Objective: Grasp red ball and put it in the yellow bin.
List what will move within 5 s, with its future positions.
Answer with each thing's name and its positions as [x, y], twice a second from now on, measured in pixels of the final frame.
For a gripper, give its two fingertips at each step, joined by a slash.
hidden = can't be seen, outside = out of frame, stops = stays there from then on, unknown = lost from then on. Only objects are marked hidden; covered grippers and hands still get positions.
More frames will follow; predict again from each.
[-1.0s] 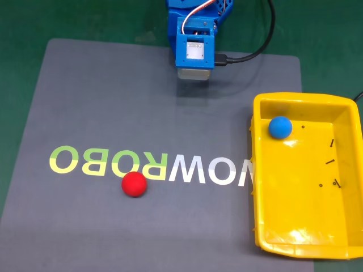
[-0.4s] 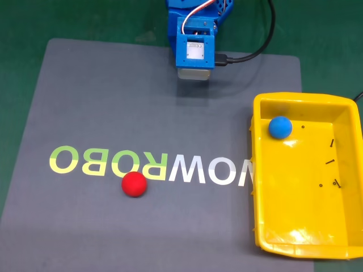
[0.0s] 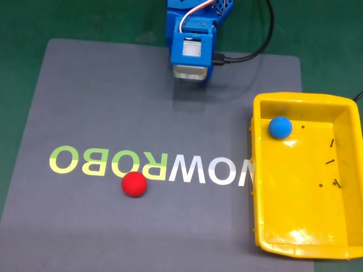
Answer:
red ball: [134, 184] [134, 184] [134, 184] [134, 184] [134, 184] hidden hidden hidden [297, 151] [317, 141] [323, 173]
blue gripper: [176, 74]/[206, 81] [161, 91]/[200, 96] [150, 101]/[188, 108] [133, 131]/[172, 139] [117, 161]/[155, 169] [116, 177]/[147, 184] [146, 180]/[172, 184] [209, 175]/[236, 174] [272, 169]/[301, 164] [306, 159]/[335, 149] [305, 154]/[348, 136]

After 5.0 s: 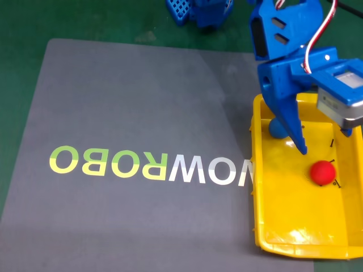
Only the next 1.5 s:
blue gripper: [305, 154]/[348, 136] [225, 108]/[261, 103] [205, 97]/[227, 93] [186, 86]/[192, 84]

